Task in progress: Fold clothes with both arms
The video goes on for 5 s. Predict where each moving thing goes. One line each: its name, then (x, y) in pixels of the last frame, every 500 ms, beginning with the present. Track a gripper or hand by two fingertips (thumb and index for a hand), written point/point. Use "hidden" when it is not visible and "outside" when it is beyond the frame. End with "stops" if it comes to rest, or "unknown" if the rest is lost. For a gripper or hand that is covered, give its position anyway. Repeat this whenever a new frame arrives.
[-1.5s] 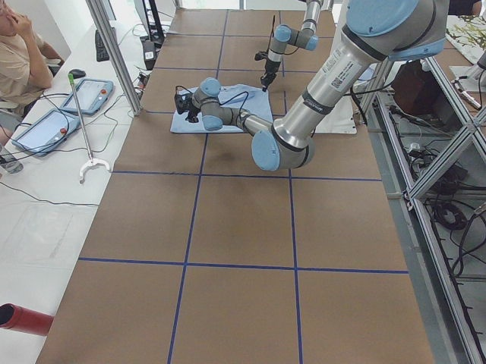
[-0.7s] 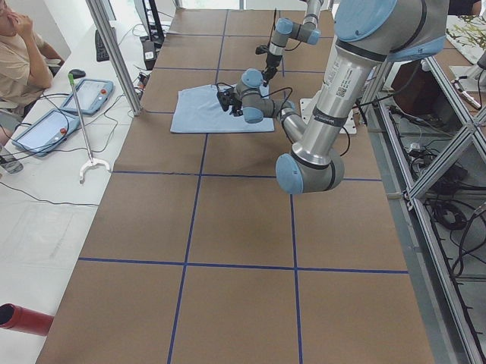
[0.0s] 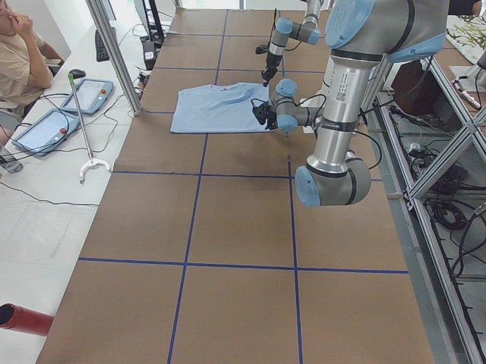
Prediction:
light blue shirt: (223, 109) (223, 109) (223, 109) (223, 109) (226, 109) (233, 107) (238, 106) (232, 107) (226, 108) stops
person's hand: (12, 21)/(8, 14) (12, 21)/(8, 14) (12, 21)/(8, 14) (12, 21)/(8, 14) (15, 21)/(13, 14) (24, 20)/(25, 13) (31, 20)/(35, 12) (29, 21)/(33, 15) (27, 22)/(31, 18) (26, 23)/(31, 21) (26, 24)/(31, 23)
robot's left gripper: (267, 130)/(262, 123) (269, 133)/(264, 126) (273, 133)/(269, 127) (273, 131)/(271, 129) (274, 124)/(274, 123) (284, 105)/(284, 105) (267, 94)/(267, 93) (237, 102)/(237, 102) (215, 112)/(215, 112) (185, 134)/(184, 128) (184, 139)/(182, 122)
robot's right gripper: (264, 87)/(265, 87) (265, 87)/(265, 87) (265, 87)/(265, 87) (265, 87)/(265, 87) (265, 85)/(266, 85) (279, 74)/(279, 74) (268, 69)/(268, 69) (241, 73)/(241, 73) (227, 79)/(227, 79) (203, 83)/(207, 80) (195, 66)/(202, 60)

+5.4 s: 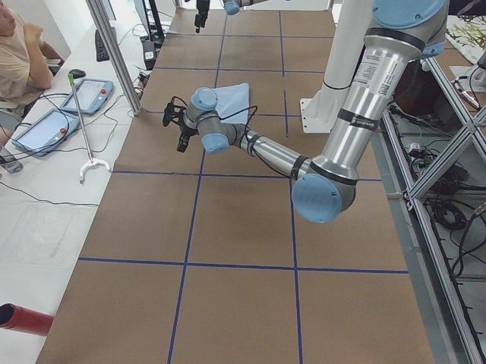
person's hand: (25, 26)/(32, 26) (26, 25)/(33, 25) (27, 25)/(34, 25) (26, 25)/(33, 25) (26, 24)/(33, 23) (20, 24)/(22, 19) (13, 23)/(10, 16) stops
robot's left gripper: (179, 149)/(184, 131) (164, 172)/(176, 153) (176, 175)/(187, 155) (178, 173)/(188, 152) (176, 169)/(186, 148) (183, 165)/(193, 144) (188, 166)/(198, 144) (193, 162)/(202, 141) (193, 178)/(202, 156) (181, 211)/(189, 188) (176, 224)/(187, 200)
robot's right gripper: (198, 35)/(203, 30) (206, 4)/outside (211, 1)/outside (212, 4)/outside (211, 10)/(212, 4) (211, 10)/(211, 4) (213, 11)/(214, 5) (215, 12)/(216, 6) (219, 15)/(220, 9) (219, 12)/(221, 7) (222, 11)/(224, 6)

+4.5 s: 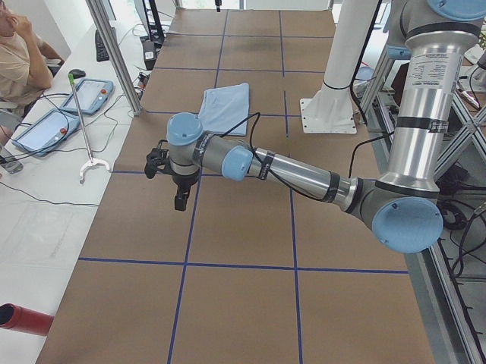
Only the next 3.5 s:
person's hand: (11, 21)/(8, 14) (11, 21)/(8, 14) (11, 21)/(8, 14) (12, 20)/(9, 14) (19, 20)/(19, 14) (26, 20)/(28, 13) (18, 21)/(19, 13) (4, 21)/(4, 13)
robot's left gripper: (182, 209)/(189, 186) (177, 224)/(187, 200) (176, 228)/(186, 204) (172, 231)/(181, 206) (169, 235)/(177, 210) (171, 237)/(179, 212) stops

